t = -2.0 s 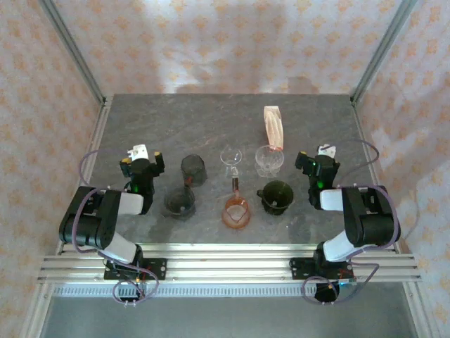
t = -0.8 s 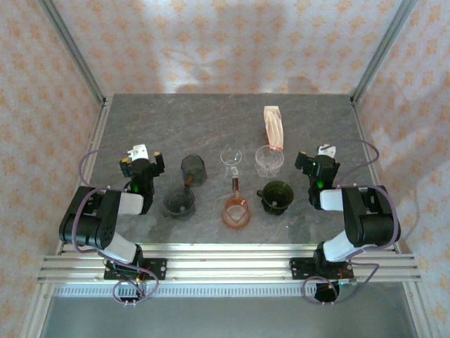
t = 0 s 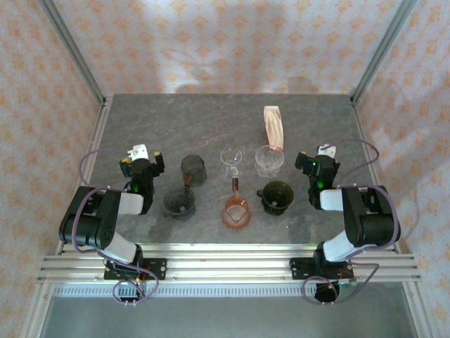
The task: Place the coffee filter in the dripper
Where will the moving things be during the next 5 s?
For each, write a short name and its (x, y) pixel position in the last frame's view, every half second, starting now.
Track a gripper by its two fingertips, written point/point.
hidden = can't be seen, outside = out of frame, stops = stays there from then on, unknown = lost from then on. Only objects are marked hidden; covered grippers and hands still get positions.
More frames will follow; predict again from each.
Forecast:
dark green dripper: (276, 196) (276, 196) (276, 196) (276, 196) (276, 196) (276, 196) (276, 196) (275, 191) (270, 185) (241, 198) (236, 199)
robot's left gripper: (129, 159)/(154, 154) (129, 159)/(154, 154) (116, 144)/(142, 135) (118, 159)/(129, 138) (146, 159)/(158, 144) (168, 189)/(185, 179) (184, 196)/(203, 190) (186, 194)/(205, 189) (186, 187)/(205, 182) (182, 186)/(203, 181) (181, 186)/(203, 181)
robot's right gripper: (305, 154)/(328, 160) (305, 154)/(328, 160) (308, 145)/(333, 153) (317, 149)/(336, 168) (289, 168)/(305, 177) (286, 185)/(300, 190) (289, 195)/(299, 199) (290, 193)/(290, 193) (287, 179)/(287, 179) (253, 192)/(253, 192) (250, 193)/(250, 193)

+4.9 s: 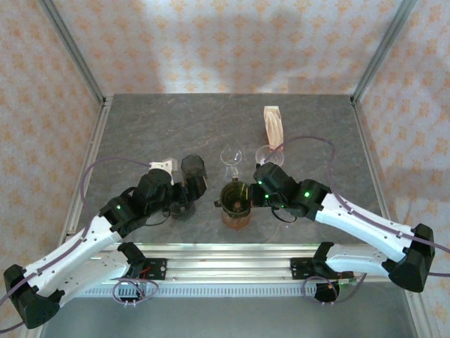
robot's left gripper: (181, 186)/(203, 181) (182, 186)/(203, 181) (182, 186)/(203, 181) (183, 186)/(204, 181) (184, 187)/(206, 182) (187, 181)/(209, 178) (189, 181)/(211, 179) stops
robot's right gripper: (250, 193)/(251, 193) (250, 195)/(250, 195) (244, 195)/(256, 196) (260, 171)/(273, 173) (277, 135)/(284, 137) (273, 114)/(277, 115) (274, 116)/(278, 117) stops

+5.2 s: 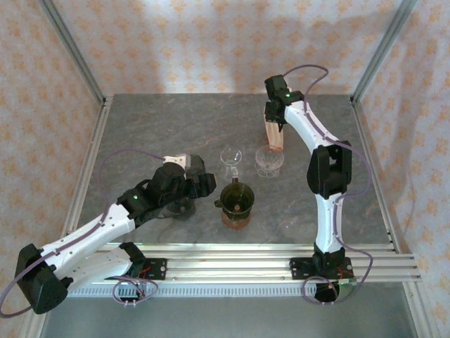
white paper coffee filter: (273, 123) (273, 123) (273, 123) (273, 122) (279, 123) (284, 128) (271, 159) (256, 200) (246, 199) (238, 199) (234, 198)
robot's left gripper: (190, 181)/(213, 179) (191, 181)/(214, 179) (191, 181)/(214, 179) (191, 181)/(214, 179) (191, 181)/(214, 179) (193, 177)/(215, 174) (187, 181)/(207, 179) (183, 187)/(204, 185) (187, 189)/(208, 188) (191, 193)/(211, 191) (196, 196)/(214, 196)
robot's right gripper: (276, 117)/(280, 117) (274, 119)/(279, 120) (276, 118)/(277, 119) (277, 120)/(277, 120) (283, 117)/(283, 117) (287, 113)/(287, 113) (275, 157)/(275, 157) (259, 190)/(259, 190) (240, 184)/(240, 184) (231, 182)/(231, 182) (222, 182)/(231, 182)

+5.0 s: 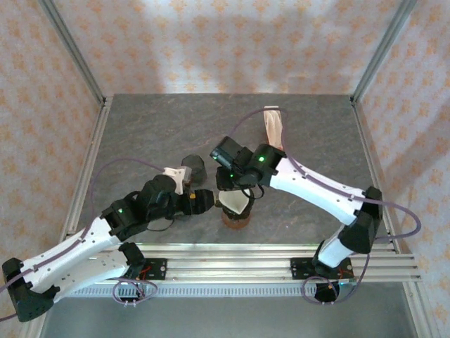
robot's left gripper: (197, 196)/(214, 196) (208, 194)/(222, 195) (210, 194)/(223, 195) (210, 192)/(227, 193) (211, 191)/(228, 192) (213, 192)/(226, 192) (211, 194)/(223, 195) stops
robot's right gripper: (222, 182)/(231, 181) (237, 179)/(251, 179) (237, 187)/(244, 186) (245, 184)/(245, 184) (246, 186)/(246, 186) (247, 188)/(247, 188) (246, 189)/(246, 189) (242, 188)/(252, 186) (249, 190)/(265, 188) (244, 193)/(266, 191) (239, 199)/(261, 195)

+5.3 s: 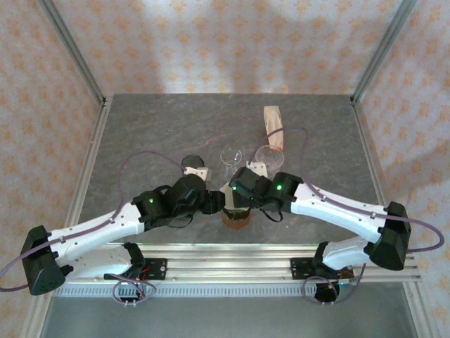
robot's left gripper: (212, 197)/(224, 198) (212, 197)/(224, 198) (212, 197)/(224, 198) (212, 198)/(224, 198) (212, 198)/(224, 198) (212, 198)/(224, 198) (209, 196)/(225, 197) (191, 184)/(208, 182) (190, 167)/(204, 164) (215, 151)/(228, 152) (219, 154)/(224, 155)
robot's right gripper: (240, 196)/(263, 193) (238, 195)/(260, 192) (237, 196)/(259, 193) (238, 192)/(261, 189) (241, 199)/(262, 197) (242, 203)/(262, 200) (252, 188)/(274, 188) (264, 191)/(285, 193) (274, 200)/(294, 203) (275, 204)/(295, 207) (276, 204)/(295, 208)

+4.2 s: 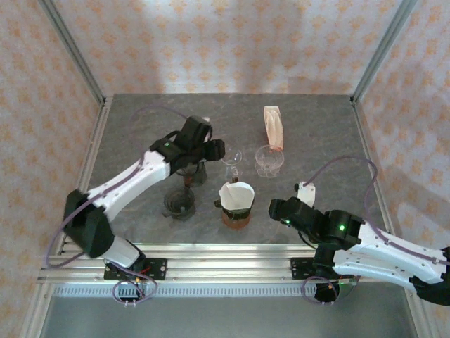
dark green dripper: (236, 201) (236, 201) (236, 201) (236, 201) (236, 201) (236, 201) (236, 201) (236, 200) (234, 195) (231, 180) (226, 164)
white paper coffee filter: (236, 196) (236, 196) (236, 196) (236, 196) (236, 196) (236, 196) (236, 196) (236, 195) (234, 189) (232, 174) (226, 157)
amber glass server: (236, 211) (236, 211) (236, 211) (236, 211) (236, 211) (236, 211) (236, 211) (236, 210) (234, 206) (232, 192) (228, 177)
clear glass server with wooden handle: (231, 163) (231, 162) (230, 162) (229, 161) (221, 155) (210, 151) (209, 151) (204, 148) (196, 147) (189, 150) (184, 153)
robot's left gripper: (206, 149)/(220, 148) (217, 153)/(227, 154) (221, 154)/(223, 154) (220, 154)/(220, 154) (210, 143)/(210, 143) (196, 144)/(196, 144) (197, 141)/(197, 141) (191, 142)/(191, 142) (182, 140)/(182, 140) (176, 143)/(176, 143) (170, 147)/(170, 147)
robot's right gripper: (275, 203)/(294, 206) (276, 204)/(295, 208) (276, 204)/(295, 208) (278, 209)/(297, 214) (267, 227)/(278, 230) (254, 236)/(260, 237) (248, 235)/(252, 236) (243, 225)/(246, 227) (236, 222)/(239, 224) (232, 207)/(234, 209) (222, 192)/(224, 193)

